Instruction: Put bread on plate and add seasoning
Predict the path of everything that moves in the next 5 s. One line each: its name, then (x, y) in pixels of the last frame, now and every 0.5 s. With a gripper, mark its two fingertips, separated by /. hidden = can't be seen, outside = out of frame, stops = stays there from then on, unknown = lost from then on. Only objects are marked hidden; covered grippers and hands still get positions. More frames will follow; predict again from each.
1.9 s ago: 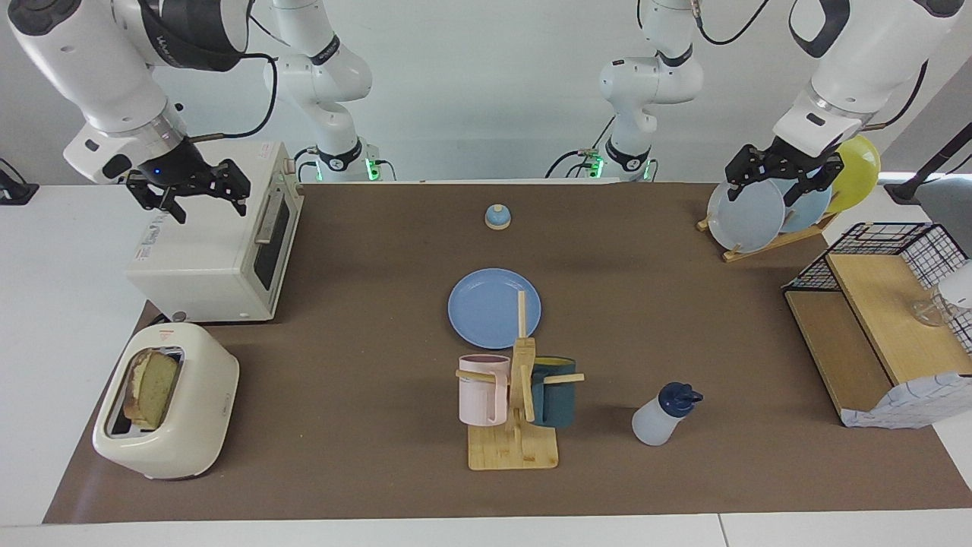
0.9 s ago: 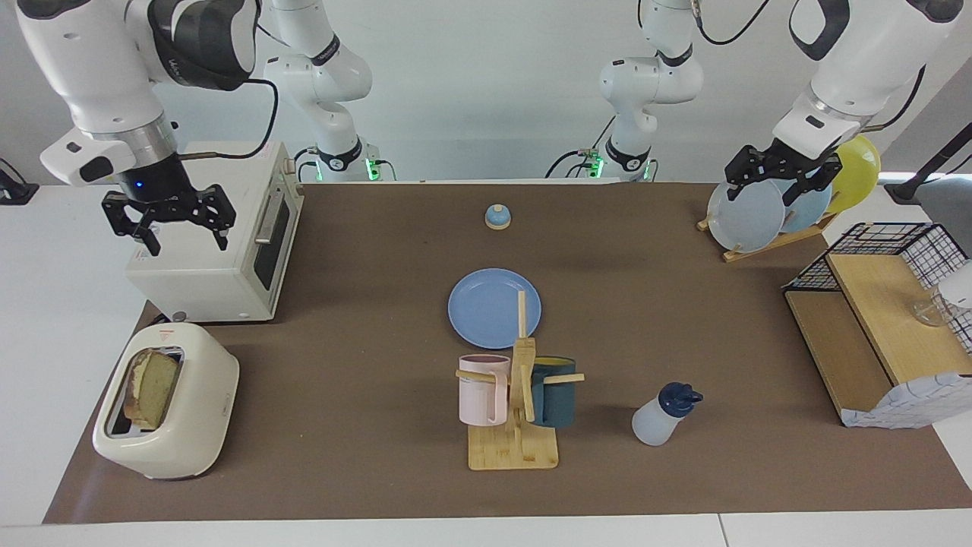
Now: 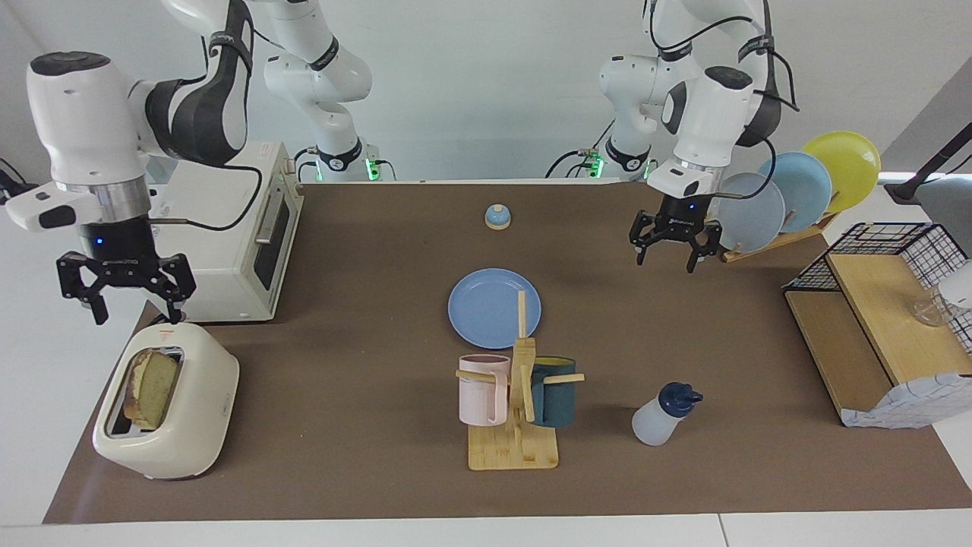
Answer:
slice of bread: (150, 391) (150, 391) (150, 391) (151, 372) (236, 314) (346, 284) (444, 285) (494, 295) (506, 298) (496, 301) (489, 305)
robot's left gripper: (643, 264)/(690, 270) (621, 306)/(665, 312) (602, 329)/(643, 332) (615, 352)/(656, 350) (616, 373)/(660, 367) (637, 397)/(683, 391) (635, 403)/(682, 397) (638, 411)/(684, 405) (635, 418)/(680, 413) (638, 432)/(684, 426) (641, 436)/(686, 429)
robot's right gripper: (104, 321)/(173, 321) (109, 351)/(173, 348) (125, 377)/(163, 374) (147, 359)/(154, 358) (206, 301)/(212, 300) (345, 257)/(349, 256) (434, 274)/(437, 273) (493, 281)/(496, 280) (501, 283)/(504, 282) (482, 290)/(485, 290) (466, 294)/(475, 292)

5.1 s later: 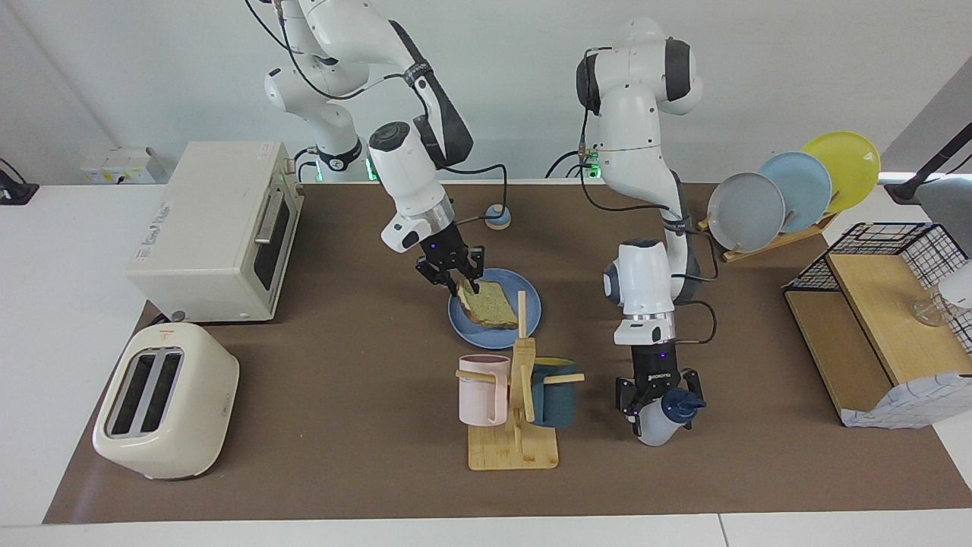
seasoning bottle with blue cap: (665, 416) (666, 418) (676, 418) (685, 424) (701, 424) (690, 368) (641, 266) (592, 216) (580, 201) stops
robot's left gripper: (641, 436)/(687, 429) (649, 440)/(676, 436) (660, 438)/(683, 434) (665, 440)/(689, 438) (680, 441)/(705, 439) (672, 371)/(699, 377) (625, 265)/(644, 280) (586, 218)/(598, 235) (579, 204)/(589, 221) stops
robot's right gripper: (459, 295)/(477, 292) (411, 301)/(453, 292) (420, 294)/(462, 284) (411, 251)/(455, 238) (438, 215)/(481, 204) (453, 203)/(493, 196) (467, 197)/(505, 193) (491, 188)/(517, 183) (528, 186)/(555, 180) (539, 190)/(560, 186) (542, 188)/(561, 184)

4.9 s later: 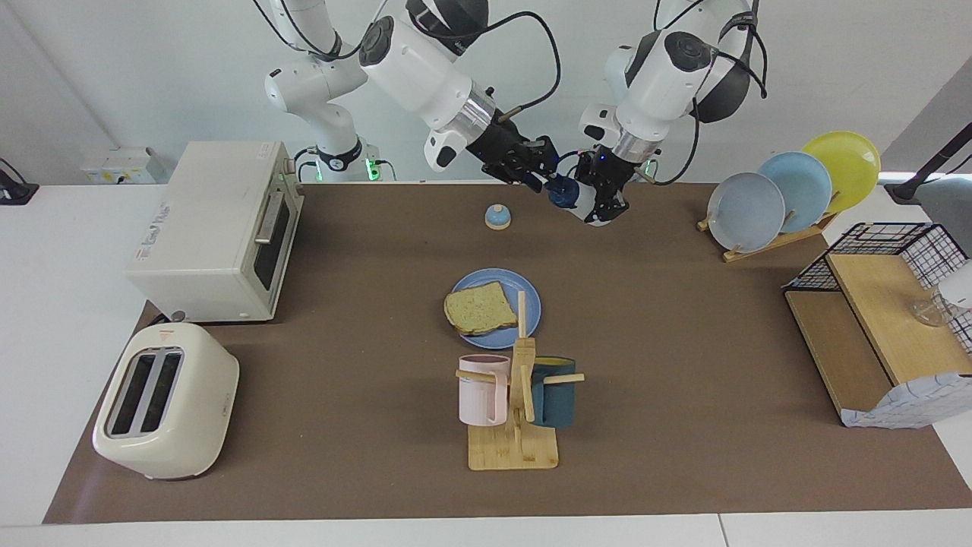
seasoning bottle with blue cap: (580, 199) (580, 199) (579, 200) (579, 201) (580, 203) (590, 211) (581, 232) (562, 249) (563, 263) stops
robot's left gripper: (579, 205)/(589, 222) (579, 205)/(589, 222) (579, 207)/(589, 223) (578, 207)/(588, 224) (580, 208)/(590, 224) (592, 214)/(602, 230) (590, 233)/(600, 248) (575, 247)/(583, 262) (581, 258)/(587, 273) (594, 255)/(600, 269) (593, 264)/(600, 277)
robot's right gripper: (542, 189)/(561, 184) (546, 186)/(558, 183) (547, 187)/(552, 186) (531, 197)/(533, 197) (509, 208)/(525, 206) (391, 225)/(438, 223) (244, 198)/(300, 201) (235, 201)/(290, 204) (227, 207)/(281, 209) (203, 211)/(257, 212) (203, 213)/(257, 214)

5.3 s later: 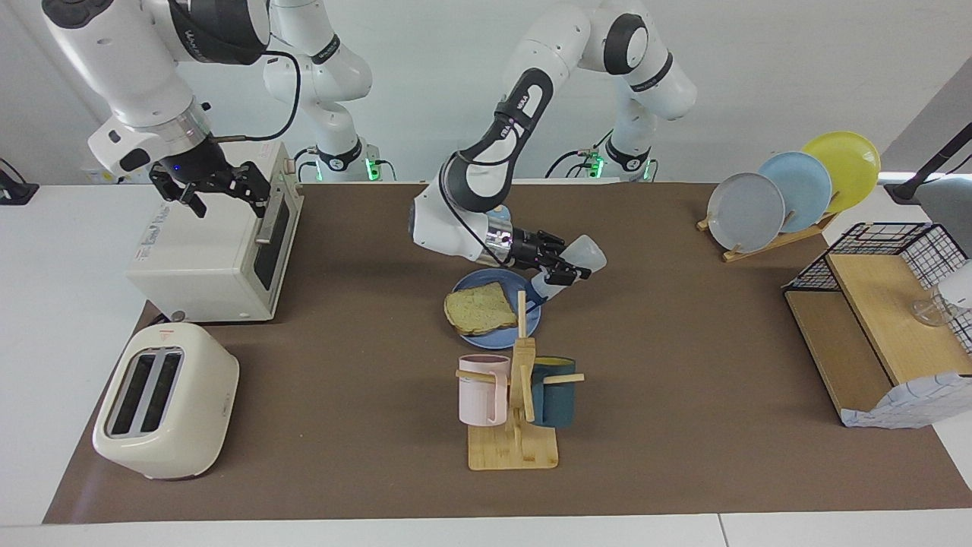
seasoning bottle with blue cap: (566, 269) (548, 259) (568, 273) (544, 261) (576, 266) (647, 280) (668, 308) (653, 325) (633, 352) (634, 382) (636, 395)
robot's left gripper: (584, 262)/(590, 276) (561, 250)/(564, 262) (595, 271)/(601, 285) (561, 256)/(563, 269) (593, 262)/(600, 275) (655, 275)/(672, 288) (664, 313)/(690, 321) (637, 342)/(663, 346) (616, 370)/(640, 373) (613, 402)/(637, 405) (626, 414)/(650, 417)

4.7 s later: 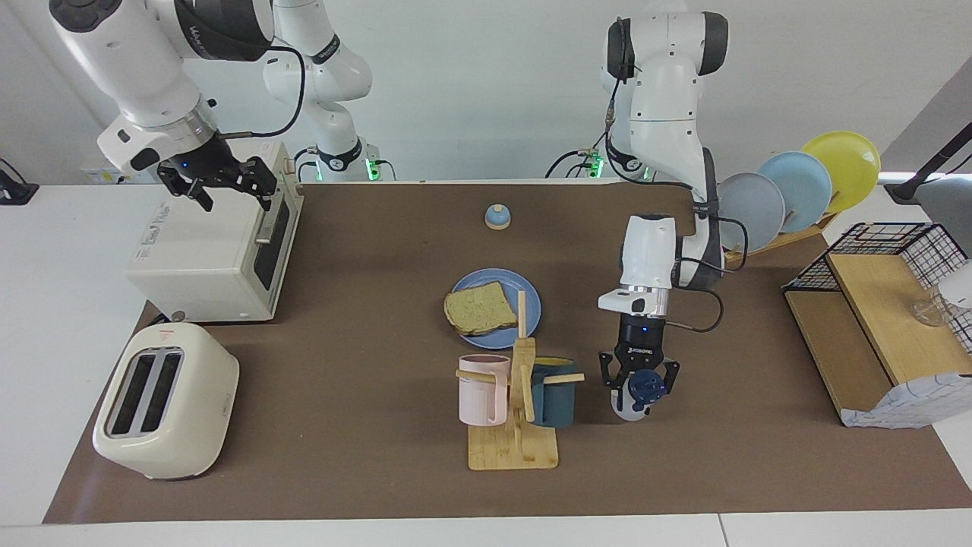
robot's left gripper: (623, 411)/(647, 415) (625, 414)/(646, 417) (610, 402)/(657, 409) (614, 401)/(660, 409) (618, 356)/(663, 363) (587, 291)/(632, 297) (660, 219)/(713, 223) (756, 208)/(812, 214) (755, 204)/(811, 208) (749, 207)/(804, 211) (742, 208)/(795, 213)

